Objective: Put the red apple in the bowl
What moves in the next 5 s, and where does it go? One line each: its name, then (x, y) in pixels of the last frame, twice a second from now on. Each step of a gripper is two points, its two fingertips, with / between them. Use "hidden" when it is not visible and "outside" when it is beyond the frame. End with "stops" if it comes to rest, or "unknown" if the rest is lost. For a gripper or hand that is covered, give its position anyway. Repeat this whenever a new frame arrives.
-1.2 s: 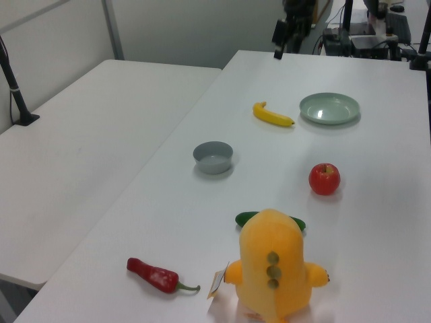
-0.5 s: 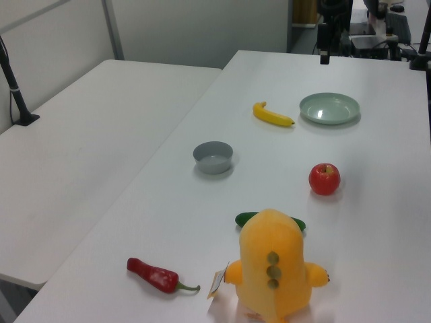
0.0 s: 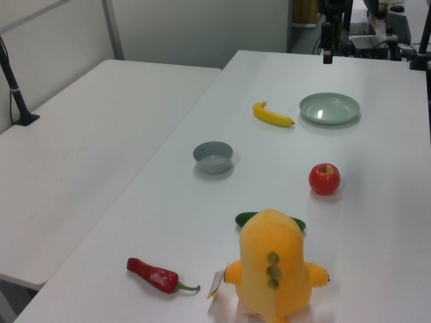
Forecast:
red apple: (325, 179) (325, 179) (325, 179) (325, 179) (325, 179) (325, 179) (325, 179) (315, 169) (289, 144) (257, 130) (238, 129)
gripper: (335, 53)/(329, 64) (326, 80)/(322, 93) (317, 96)/(313, 111) (326, 127)/(322, 145) (328, 143)/(326, 163) (323, 158)/(322, 178) (325, 166)/(325, 184) (322, 167)/(323, 183) (292, 133)/(288, 147) (263, 125)/(252, 135) (246, 122)/(231, 129)

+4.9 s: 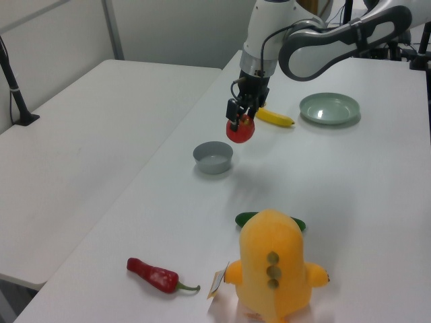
red apple: (240, 129) (232, 130) (222, 139) (218, 142) (216, 150) (214, 154) stops
gripper: (249, 123)/(235, 131) (242, 125)/(225, 130) (233, 136)/(214, 140) (229, 139)/(210, 141) (232, 137)/(205, 141) (240, 132)/(215, 140) (268, 121)/(255, 138) (297, 103)/(287, 121) (312, 89)/(299, 101) stops

